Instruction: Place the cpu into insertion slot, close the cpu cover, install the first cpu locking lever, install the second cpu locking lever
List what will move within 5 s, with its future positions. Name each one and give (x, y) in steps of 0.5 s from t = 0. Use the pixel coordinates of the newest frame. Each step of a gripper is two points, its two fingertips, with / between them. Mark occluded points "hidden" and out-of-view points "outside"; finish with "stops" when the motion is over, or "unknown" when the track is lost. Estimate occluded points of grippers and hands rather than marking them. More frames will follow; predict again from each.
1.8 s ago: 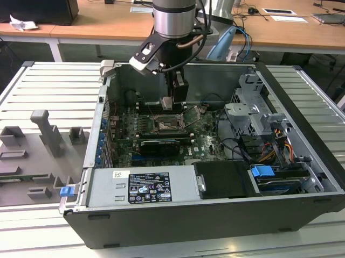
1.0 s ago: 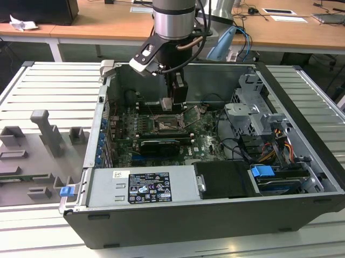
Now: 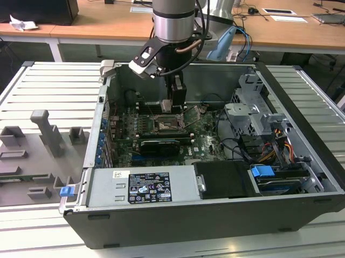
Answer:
silver CPU chip: (169, 106) (169, 107) (168, 108) (168, 108) (168, 109) (168, 110) (168, 110) (167, 113) (167, 115) (167, 117) (167, 119)
gripper: (175, 114)/(172, 103) (175, 115)/(172, 103) (175, 115)/(172, 104) (175, 117)/(172, 105) (175, 117)/(172, 106) (174, 118)/(172, 106) (173, 118)/(172, 107) (173, 118)/(171, 107) (172, 121)/(170, 110) (172, 124)/(170, 113) (171, 128)/(170, 117)

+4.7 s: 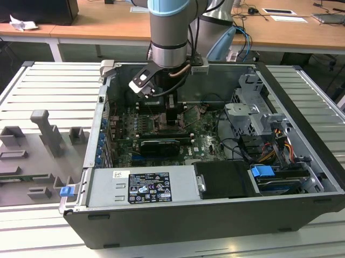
gripper: (171, 125)/(170, 115) (171, 129)/(170, 118) (171, 130)/(169, 119) (170, 130)/(169, 119) (170, 130)/(169, 120) (170, 131)/(169, 118) (171, 130)/(169, 118) (170, 127)/(170, 120) stops

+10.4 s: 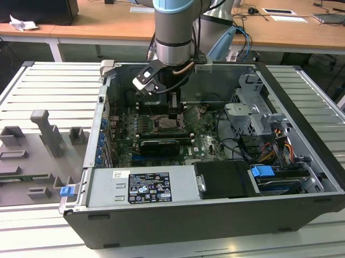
gripper: (173, 120)/(173, 120) (173, 120)/(173, 120) (173, 120)/(173, 119) (173, 120)/(173, 119) (173, 119)/(173, 119) (173, 117)/(173, 117) (174, 114)/(174, 114) (176, 114)/(176, 114) (177, 114)/(177, 114) (179, 114)/(179, 114) (181, 114)/(181, 113)

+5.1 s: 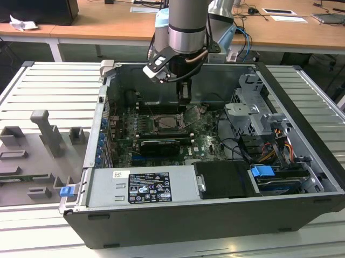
gripper: (181, 113)/(181, 113) (184, 109)/(184, 109) (186, 111)/(186, 111) (191, 111)/(191, 111) (194, 111)/(194, 111) (199, 111)/(199, 111) (202, 111)/(202, 110) (205, 111)/(205, 111) (206, 113)/(206, 113) (203, 113)/(202, 113) (201, 113)/(201, 113)

